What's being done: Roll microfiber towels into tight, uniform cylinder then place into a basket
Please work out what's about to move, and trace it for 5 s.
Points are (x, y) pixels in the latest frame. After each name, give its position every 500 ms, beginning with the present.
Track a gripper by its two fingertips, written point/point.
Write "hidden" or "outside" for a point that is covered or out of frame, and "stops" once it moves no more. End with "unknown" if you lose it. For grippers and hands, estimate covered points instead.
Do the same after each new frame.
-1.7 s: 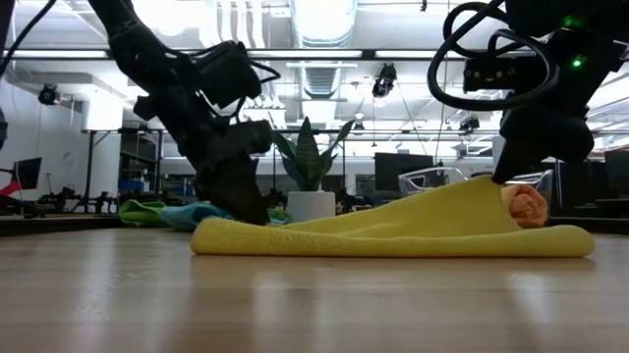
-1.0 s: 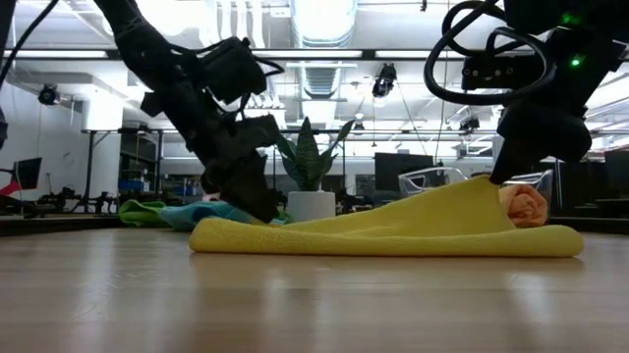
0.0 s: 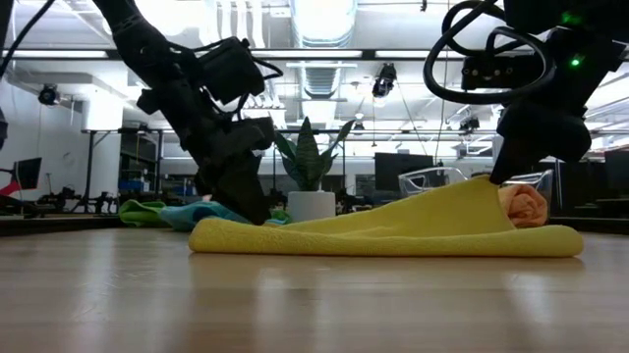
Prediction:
yellow microfiber towel: (397, 228) (397, 228) (397, 228) (397, 228) (398, 229) (397, 229) (388, 226) (373, 223) (371, 227) (371, 233) (371, 234)
robot's left gripper: (261, 224)/(267, 220) (257, 226)/(261, 225) (270, 216)/(269, 219) (267, 217)/(265, 222) (275, 232)/(273, 237) (276, 233)/(275, 235) (283, 196)/(283, 196) (277, 194)/(277, 194) (282, 197)/(282, 197) (282, 181)/(285, 192) (273, 196)/(272, 201)
robot's right gripper: (494, 181)/(494, 180) (494, 180)/(494, 180) (494, 181)/(494, 181) (493, 180)/(493, 180) (492, 180)/(492, 180) (491, 181)/(491, 181) (491, 180)/(491, 180) (485, 189)/(485, 189) (479, 200)/(479, 200) (472, 190)/(477, 180) (452, 190)/(455, 183)

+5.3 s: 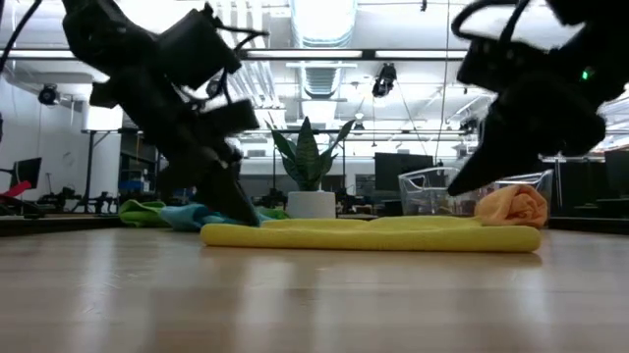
yellow microfiber towel: (371, 234) (379, 237) (401, 241) stops
robot's left gripper: (255, 223)/(255, 224) (233, 249)/(233, 249) (206, 238)/(206, 238) (273, 178)/(273, 178) (284, 239)/(284, 239) (271, 196)/(271, 196) (255, 237)/(255, 237) (267, 139)/(267, 139) (203, 147)/(201, 147) (221, 200)/(195, 213) (216, 238)/(188, 252)
robot's right gripper: (449, 193)/(449, 193) (490, 254)/(490, 253) (526, 253)/(526, 253) (523, 251)/(523, 251) (521, 250)/(521, 250) (521, 250)/(521, 250) (521, 250)/(521, 250) (492, 184)/(492, 184) (540, 133)/(531, 138) (610, 193)/(559, 187) outside/(592, 204)

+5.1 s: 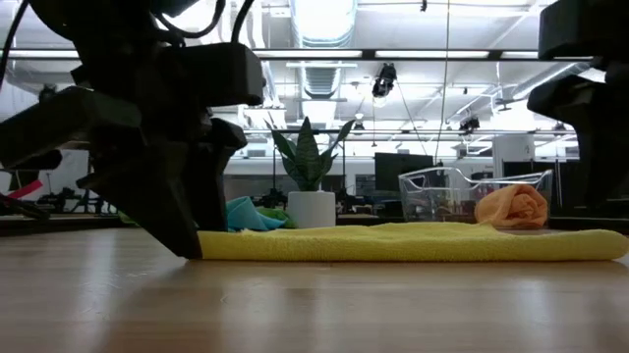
yellow microfiber towel: (404, 243) (404, 243) (405, 244) (399, 231) (392, 214) (382, 221) (376, 231) (376, 234) stops
robot's left gripper: (217, 240)/(190, 254) (202, 247)/(198, 249) (198, 249)/(198, 250) (159, 254)/(159, 254) (200, 130)/(199, 130) (216, 191)/(216, 191) (221, 194)/(221, 195) (237, 190)/(234, 196) (233, 163)/(230, 170) (223, 184)/(221, 185) (237, 196)/(237, 196)
robot's right gripper: outside/(595, 207) outside/(589, 218) outside/(590, 247) outside (618, 172)/(618, 172) (535, 201)/(535, 201) (518, 209)/(518, 209) (504, 209)/(498, 202) (525, 194)/(516, 186) (495, 190)/(495, 190) (493, 218)/(493, 218)

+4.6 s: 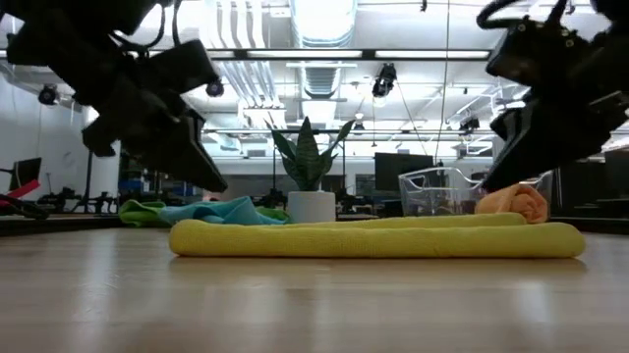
robot's left gripper: (224, 187)/(224, 188) (241, 199)/(241, 199) (259, 221)/(259, 221) (256, 183)/(256, 183) (216, 242)/(216, 242) (224, 247)/(224, 247) (228, 245)/(228, 245) (226, 245)/(226, 245) (228, 238)/(228, 238) (242, 186)/(242, 186) (295, 145)/(295, 145)
robot's right gripper: (486, 188)/(486, 188) (499, 225)/(498, 225) (500, 249)/(500, 249) (499, 247)/(499, 247) (499, 247)/(499, 247) (499, 249)/(499, 249) (495, 242)/(495, 242) (502, 212)/(502, 212) (505, 166)/(505, 166) (534, 171)/(538, 172) (515, 192)/(535, 216)

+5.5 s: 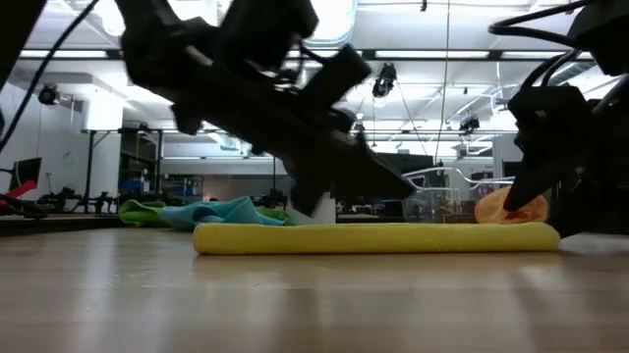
yellow microfiber towel: (376, 238) (371, 238) (363, 237) (458, 226) (435, 226) (420, 222) (412, 225) (409, 225) (409, 225) (414, 225) (417, 226)
robot's left gripper: (412, 189)/(412, 189) (435, 226)/(435, 226) (433, 227)/(433, 227) (393, 141)/(393, 141) (449, 191)/(449, 191) (469, 239)/(469, 239) stops
robot's right gripper: (509, 213)/(536, 242) (494, 219)/(520, 246) (507, 243)/(509, 246) (552, 193)/(553, 193) (511, 183)/(512, 183) (480, 175)/(480, 175) (451, 190)/(451, 190) (446, 209)/(446, 210) (430, 172)/(438, 183) (422, 146)/(429, 168) (419, 149)/(426, 167)

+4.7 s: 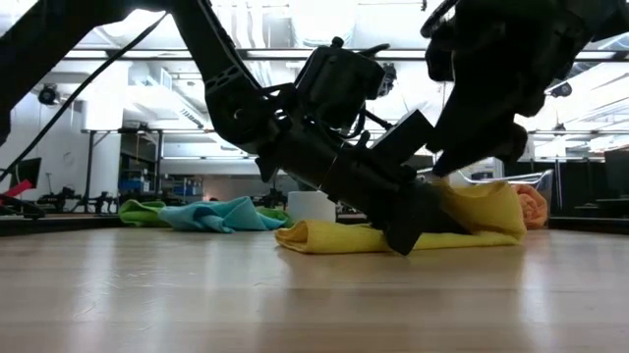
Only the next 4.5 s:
yellow microfiber towel: (417, 226) (417, 226) (417, 226) (416, 224) (408, 225) (395, 229) stops
robot's left gripper: (466, 240)/(466, 240) (466, 240)/(466, 240) (465, 240)/(465, 240) (459, 210)/(459, 210) (442, 208)/(442, 208) (437, 202)/(437, 202) (419, 219)/(419, 219) (398, 183)/(398, 183) (433, 179)/(433, 179) (431, 181)/(431, 181)
robot's right gripper: (428, 152)/(434, 172) (432, 122)/(434, 138) (520, 186)/(521, 186) (502, 196)/(502, 196) (479, 188)/(479, 189) (469, 204)/(469, 204) (460, 208)/(460, 208) (464, 212)/(464, 212) (462, 216)/(462, 216) (458, 217)/(458, 217)

